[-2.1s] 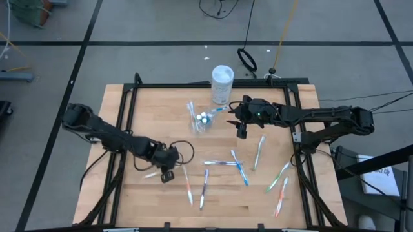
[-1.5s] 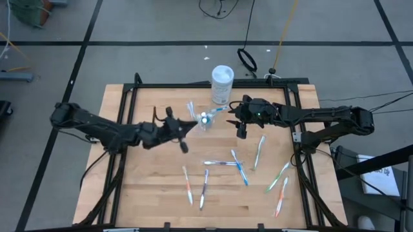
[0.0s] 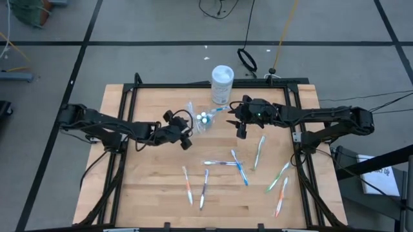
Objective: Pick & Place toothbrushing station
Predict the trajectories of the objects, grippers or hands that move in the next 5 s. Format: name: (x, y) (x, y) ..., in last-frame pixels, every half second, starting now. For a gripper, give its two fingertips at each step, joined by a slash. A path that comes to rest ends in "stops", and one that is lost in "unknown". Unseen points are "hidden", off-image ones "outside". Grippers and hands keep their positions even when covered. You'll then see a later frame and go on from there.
orange toothbrush: (188, 186) (188, 186) (188, 186) (200, 160) (206, 128) (201, 104) (205, 101) (205, 103) (205, 106) stops
robot's left gripper: (189, 121)/(193, 128) (180, 155)/(184, 161) (184, 168)/(188, 173) (191, 166)/(191, 167) (207, 123)/(207, 123) (200, 89)/(200, 89) (206, 94)/(206, 94) (209, 104)/(209, 104) (205, 99)/(207, 104) (201, 94)/(206, 102) (203, 145)/(203, 152)

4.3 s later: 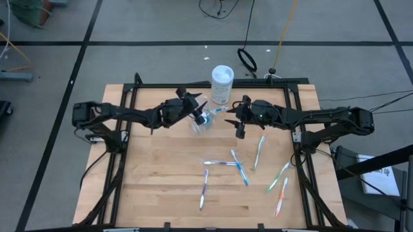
purple toothbrush: (204, 189) (204, 189) (204, 189) (204, 189) (200, 188) (199, 155) (198, 119) (197, 113) (197, 116) stops
robot's left gripper: (202, 94)/(207, 101) (207, 125)/(208, 133) (199, 164)/(201, 169) (205, 167)/(208, 171) (207, 171)/(207, 173) (209, 153)/(209, 153) (200, 111)/(200, 111) (202, 113)/(202, 113) (193, 112)/(194, 112) (188, 110)/(194, 116) (180, 106)/(187, 114)
robot's right gripper: (225, 119)/(227, 112) (226, 121)/(228, 114) (228, 125)/(230, 118) (228, 125)/(230, 118) (228, 125)/(230, 118) (228, 125)/(230, 118) (228, 125)/(230, 118) (228, 125)/(230, 118) (228, 125)/(229, 117) (228, 126)/(229, 119) (216, 154)/(215, 146)

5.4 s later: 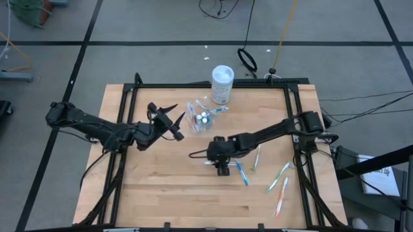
orange toothbrush: (206, 110) (206, 110) (206, 110) (206, 110) hidden hidden hidden hidden (223, 108) stops
purple toothbrush: (223, 163) (223, 161) (211, 148) (196, 118) (201, 102) (206, 102) (208, 108) (206, 111) (203, 113) stops
blue toothbrush: (239, 168) (239, 166) (233, 162) (221, 159) stops
robot's left gripper: (178, 105)/(185, 112) (175, 101)/(182, 108) (155, 95)/(164, 101) (154, 95)/(163, 101) (151, 94)/(160, 100) (151, 94)/(160, 100) (151, 94)/(160, 100) (151, 94)/(160, 99) (155, 97)/(164, 102) (184, 125)/(187, 135) (190, 135)/(192, 145)
robot's right gripper: (213, 165)/(212, 158) (214, 165)/(214, 161) (207, 161)/(207, 161) (192, 111)/(192, 110) (198, 94)/(199, 93) (205, 96)/(206, 96) (209, 102)/(209, 102) (210, 103)/(214, 100) (210, 118)/(215, 112) (212, 156)/(213, 149) (218, 164)/(218, 159)

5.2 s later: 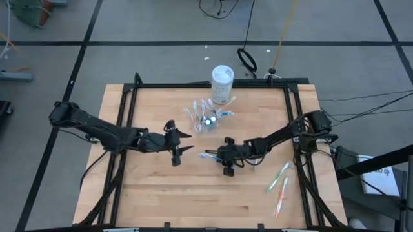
blue toothbrush: (218, 159) (215, 159) (208, 154) (203, 148) (197, 142) (192, 136) (191, 121) (197, 118) stops
robot's left gripper: (192, 137)/(194, 146) (192, 141)/(193, 151) (201, 151)/(199, 161) (206, 151)/(205, 158) (205, 148)/(205, 149) (195, 135)/(195, 136) (189, 118)/(189, 119) (194, 119)/(194, 120) (193, 115)/(194, 120) (192, 112)/(193, 120) (191, 111)/(193, 120)
robot's right gripper: (218, 161)/(218, 157) (217, 160)/(217, 159) (210, 156)/(210, 155) (209, 151)/(209, 150) (209, 149)/(210, 147) (213, 152)/(214, 145) (214, 153)/(215, 146) (214, 153)/(215, 146) (217, 152)/(218, 145) (249, 147)/(253, 143) (252, 143)/(257, 140)

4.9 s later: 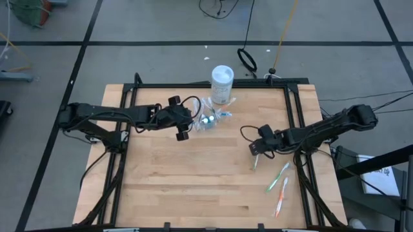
pale green toothbrush: (259, 153) (259, 153) (259, 153) (260, 153) (260, 152) (257, 148) (255, 144) stops
robot's right gripper: (254, 142)/(258, 140) (253, 141)/(254, 140) (247, 142)/(248, 142) (260, 147)/(263, 145) (265, 148)/(269, 146) (261, 142)/(264, 141) (254, 136)/(254, 136) (252, 133)/(252, 133) (252, 132)/(255, 130) (251, 133)/(254, 131) (247, 136)/(251, 133)

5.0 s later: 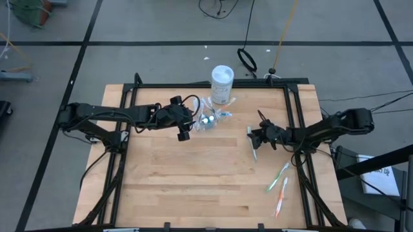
pale green toothbrush: (252, 144) (254, 140) (230, 127) (217, 120) (217, 122) (216, 125) (214, 126) (214, 125) (211, 121) (207, 112) (208, 109)
robot's left gripper: (194, 112)/(195, 121) (194, 112)/(195, 121) (194, 112)/(195, 121) (203, 119)/(203, 129) (207, 117)/(207, 126) (207, 115)/(207, 124) (208, 122)/(207, 129) (207, 123)/(207, 124) (207, 122)/(207, 123) (198, 108)/(198, 108) (203, 107)/(203, 108)
robot's right gripper: (247, 136)/(251, 133) (245, 133)/(245, 133) (224, 120)/(224, 120) (212, 118)/(212, 118) (212, 122)/(212, 122) (212, 124)/(212, 124) (212, 125)/(212, 125) (212, 126)/(212, 125) (220, 127)/(221, 121) (235, 127)/(236, 122) (234, 126)/(235, 121)

